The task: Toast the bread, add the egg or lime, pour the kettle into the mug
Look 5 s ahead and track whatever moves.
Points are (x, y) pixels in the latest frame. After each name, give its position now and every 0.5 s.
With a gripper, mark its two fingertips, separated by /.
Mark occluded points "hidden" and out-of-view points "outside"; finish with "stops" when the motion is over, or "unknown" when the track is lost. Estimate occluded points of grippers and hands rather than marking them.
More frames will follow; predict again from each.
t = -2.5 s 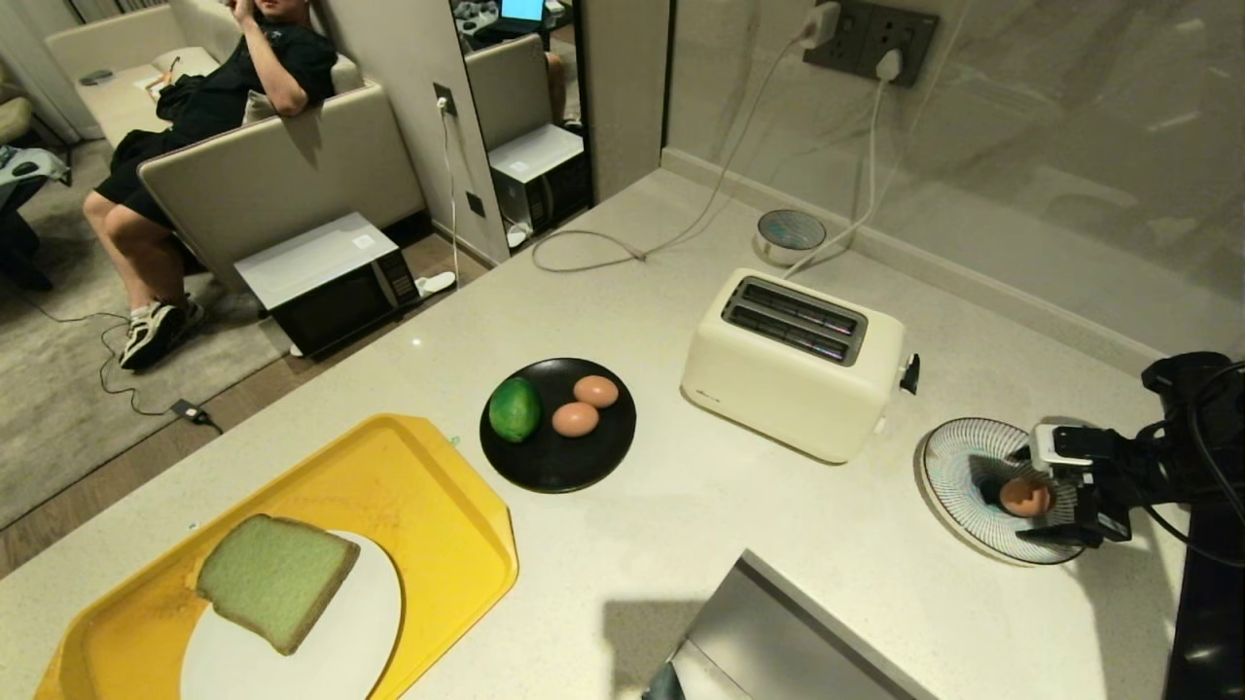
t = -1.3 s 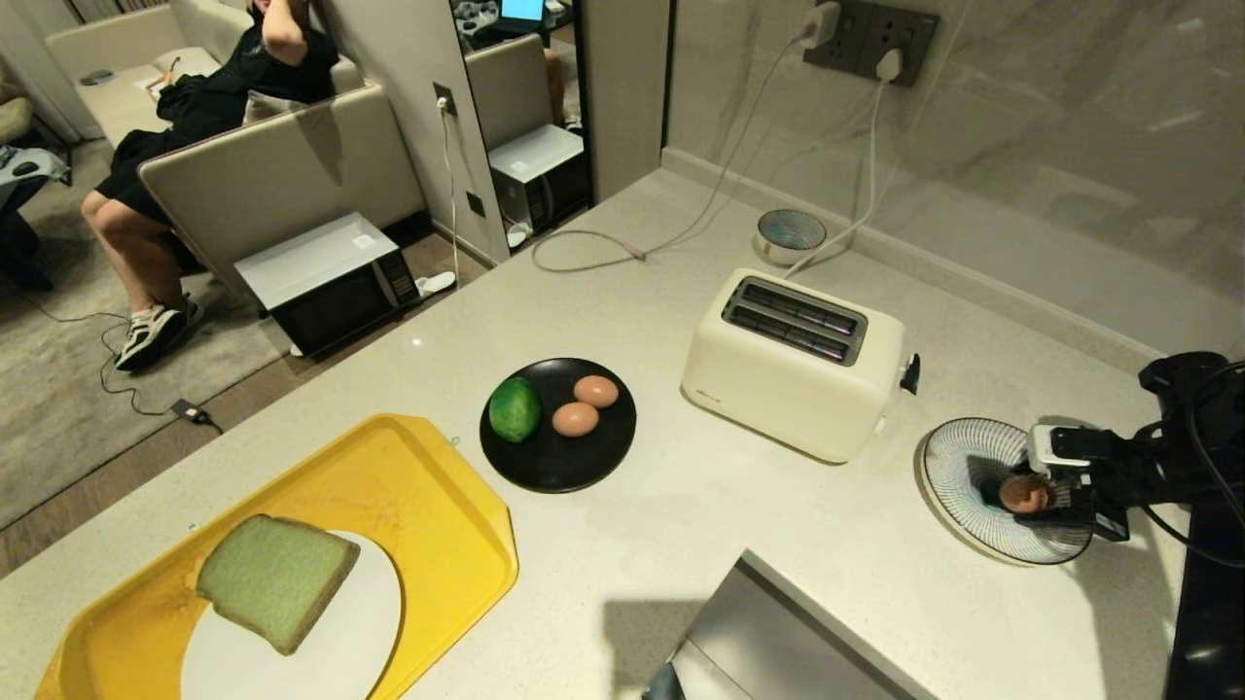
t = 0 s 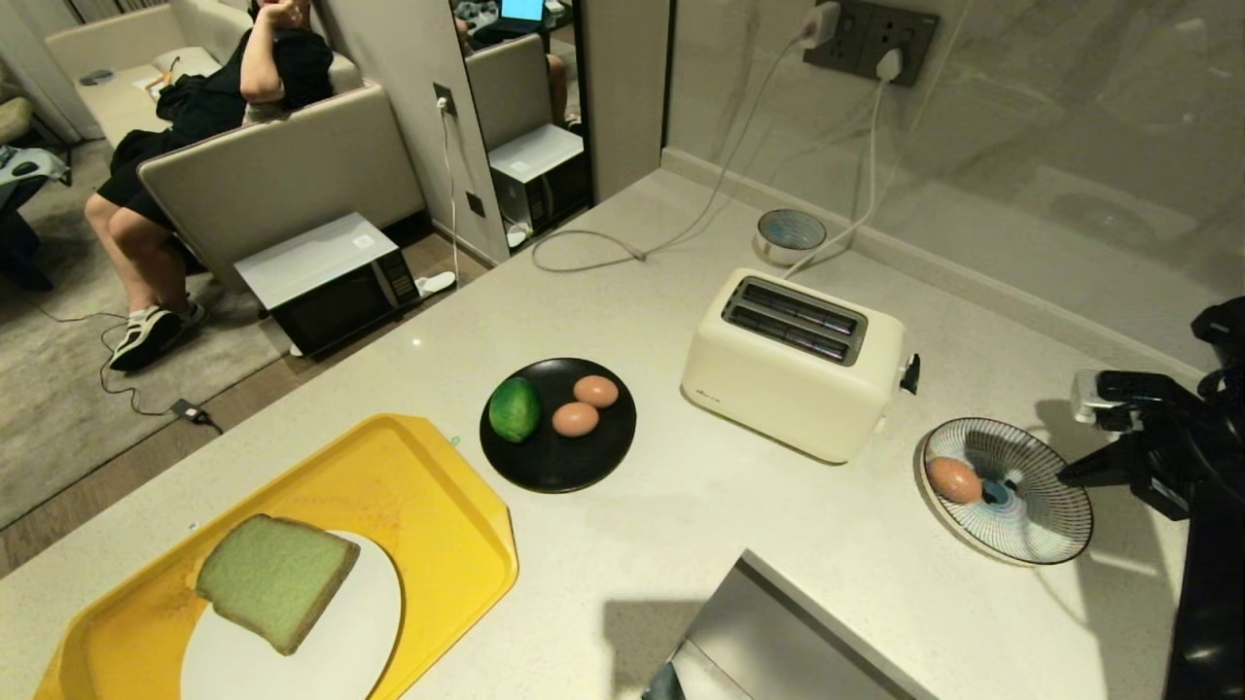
robot's right gripper: (1072, 485)/(1071, 483) (1099, 505)/(1099, 504) (1068, 524)/(1068, 524) (1016, 512)/(1032, 498) (982, 497)/(1014, 467) (963, 492)/(1000, 455) (953, 497)/(991, 457) (949, 494)/(989, 453) (949, 490)/(991, 448) stops

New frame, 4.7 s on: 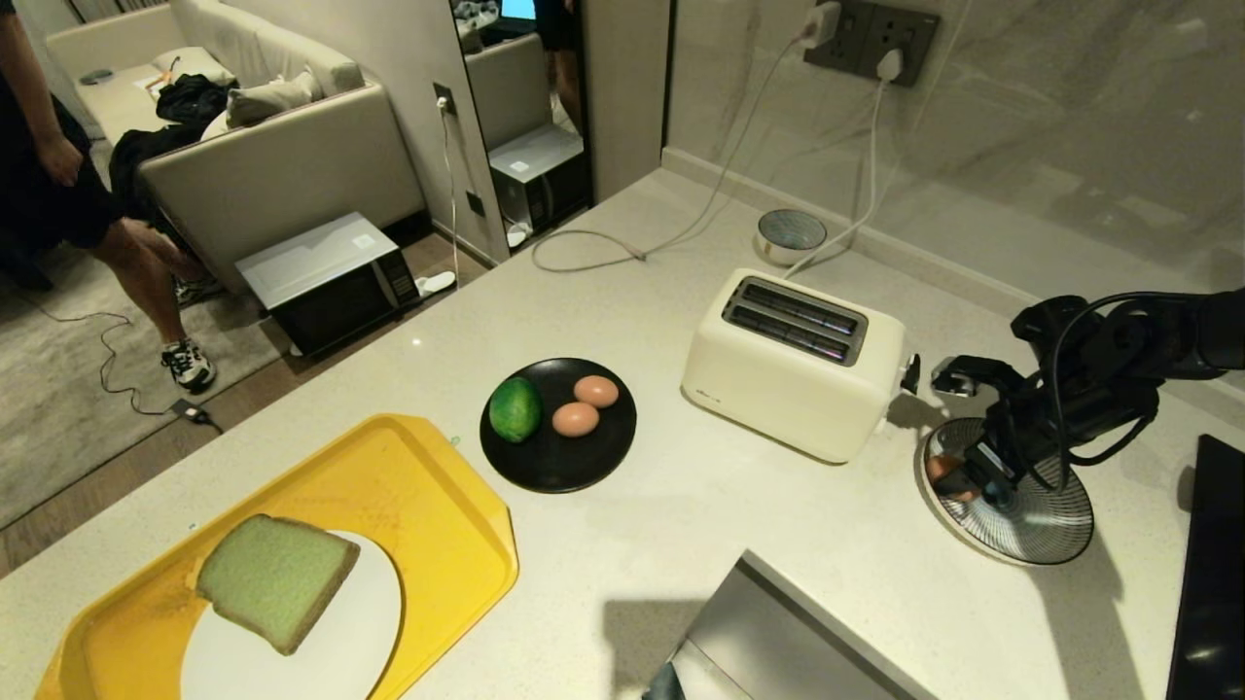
brown egg: (951, 476) (947, 474) (947, 473) (947, 473) (947, 468) (947, 463) (948, 458) (949, 451) (986, 416) (1066, 355) hidden
robot's right gripper: (945, 492)/(986, 449) (940, 489)/(982, 446) (940, 490)/(982, 447) (939, 488)/(980, 444) (933, 490)/(973, 446) (939, 485)/(965, 456) (943, 479)/(960, 461) (947, 471)/(964, 452) (978, 440)/(998, 420) (1053, 385)/(1079, 364) (1172, 324)/(1214, 298)

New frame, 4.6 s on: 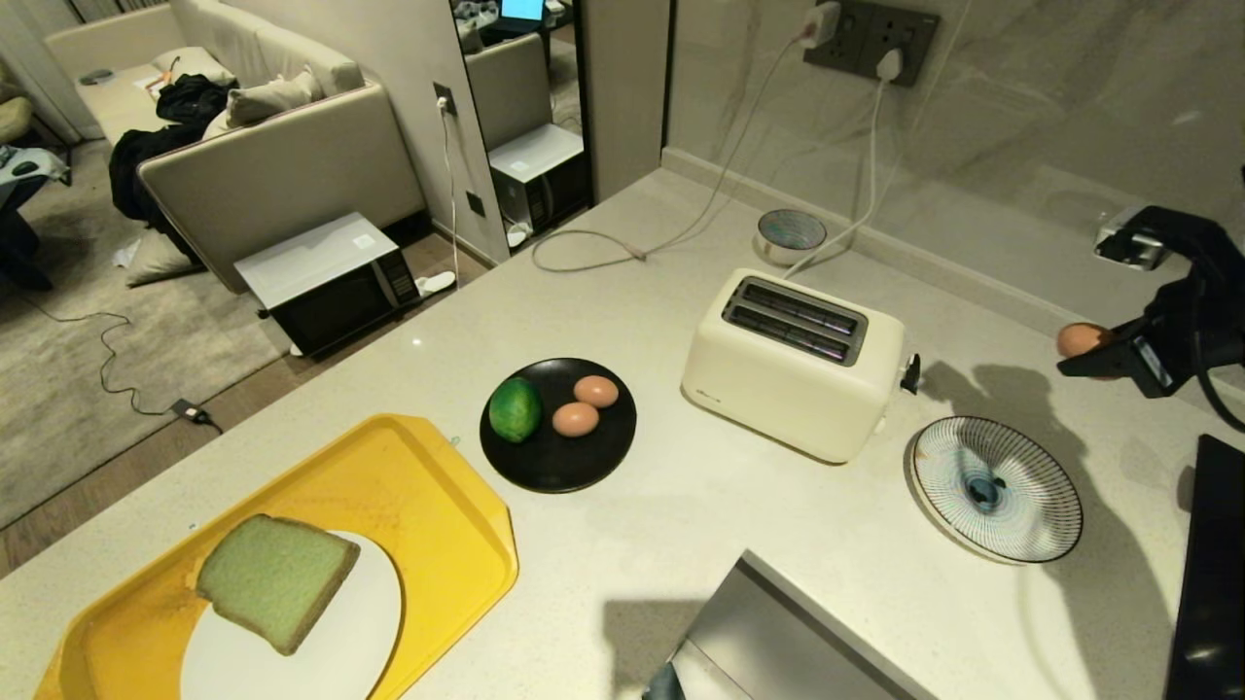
robot's right gripper: (1071, 372)/(1100, 350) (1194, 312)/(1239, 284) outside outside outside outside outside outside outside outside outside

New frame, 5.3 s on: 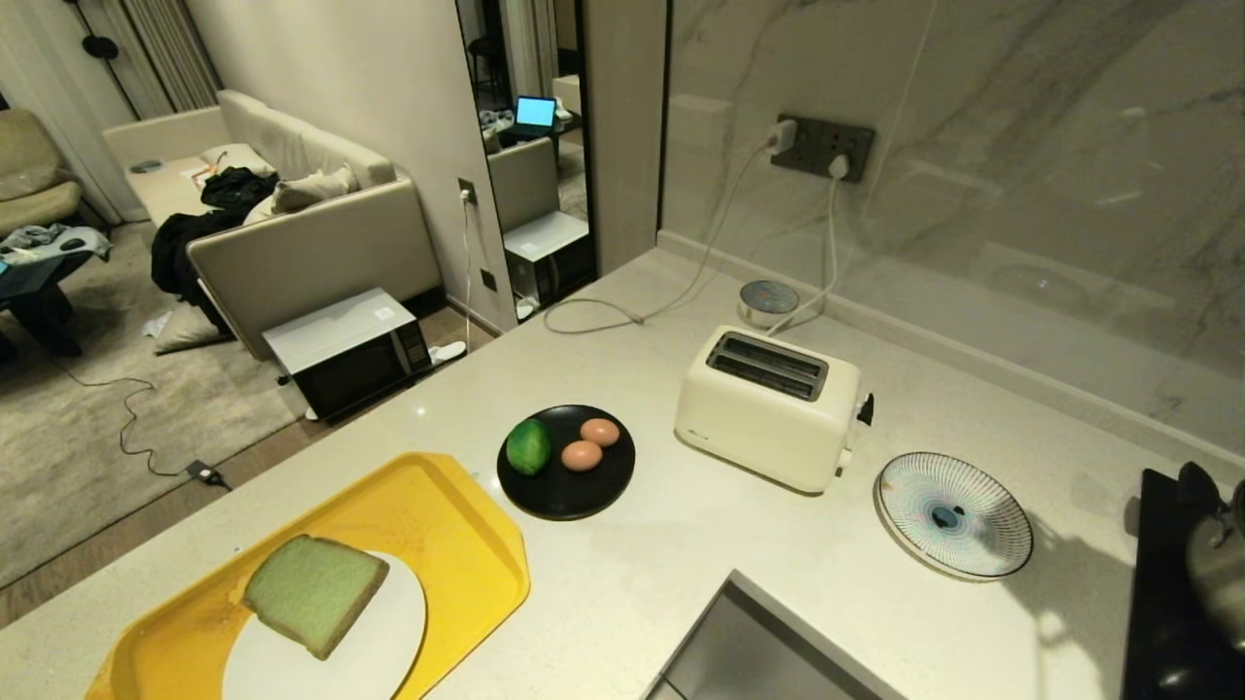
brown egg: hidden hidden hidden (1237, 334) (1229, 330) (1213, 324) (1196, 332) (1178, 339) (1124, 351) (1040, 373) (944, 422)
robot's right gripper: outside outside (1243, 377)/outside (1240, 365)/outside (1205, 368)/outside (1182, 359)/(1224, 328) (1167, 367)/(1207, 335) (1141, 372)/(1178, 340) (1100, 380)/(1133, 347) (1019, 406)/(1045, 370) (930, 441)/(953, 408)

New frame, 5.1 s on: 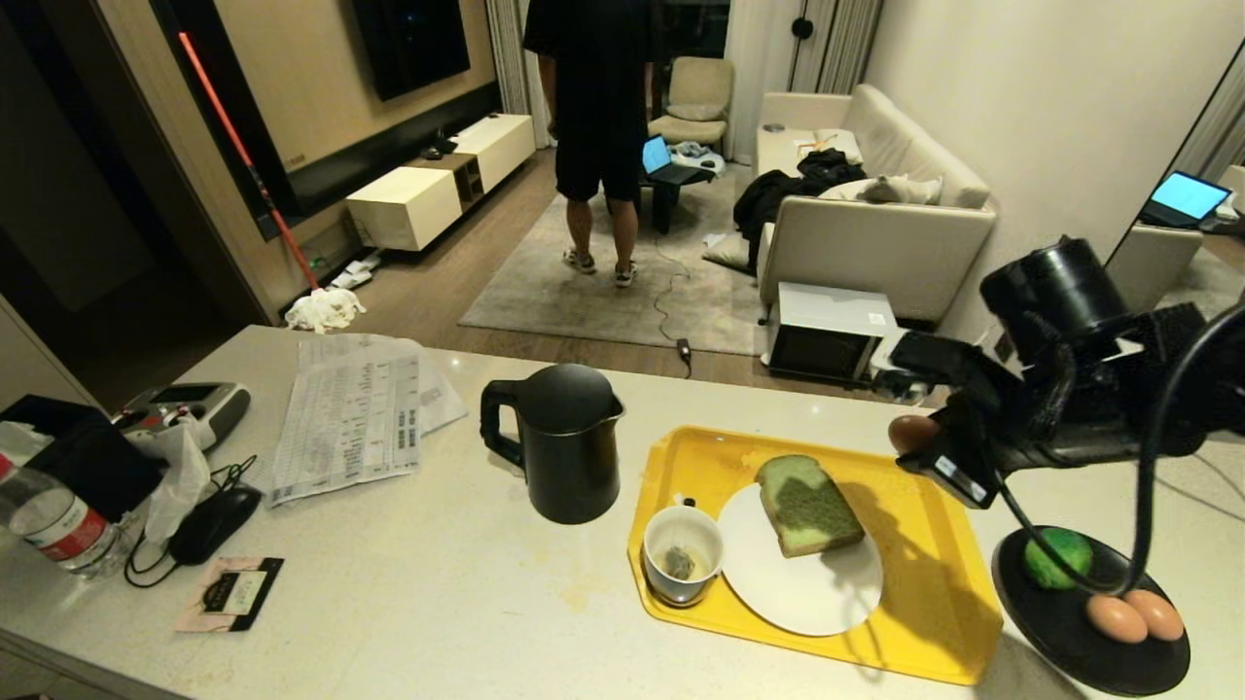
brown egg: (918, 436) (871, 488) (849, 520) (846, 531) (845, 535) (842, 543) stops
robot's right gripper: (911, 462)/(932, 429) (867, 521)/(884, 488) (846, 549)/(862, 516) (846, 557)/(860, 523) (846, 563)/(861, 529) (839, 571)/(852, 535) (838, 577)/(851, 542) (841, 585)/(854, 549) (840, 585)/(853, 550) (823, 585)/(844, 531) (833, 585)/(861, 513)

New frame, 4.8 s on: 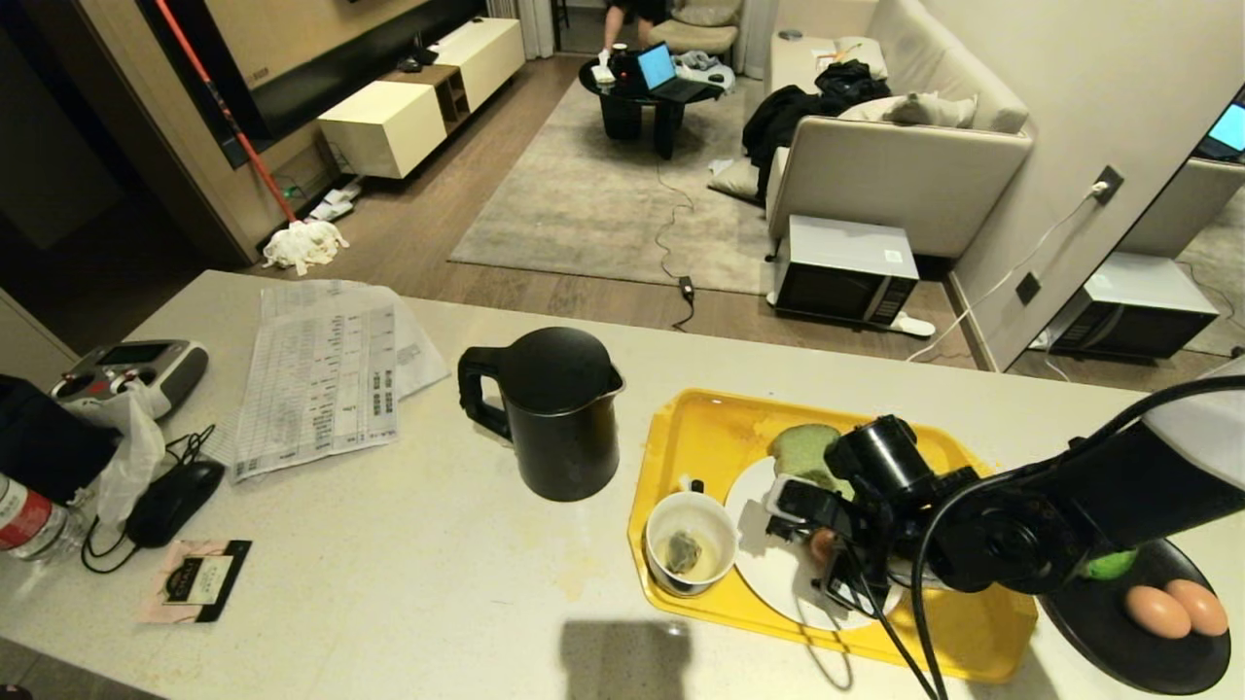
robot's right gripper: (824, 586)/(850, 521) (853, 577)/(888, 497) (919, 470)/(987, 389) (1153, 264)/(1187, 248) outside outside outside outside outside outside outside

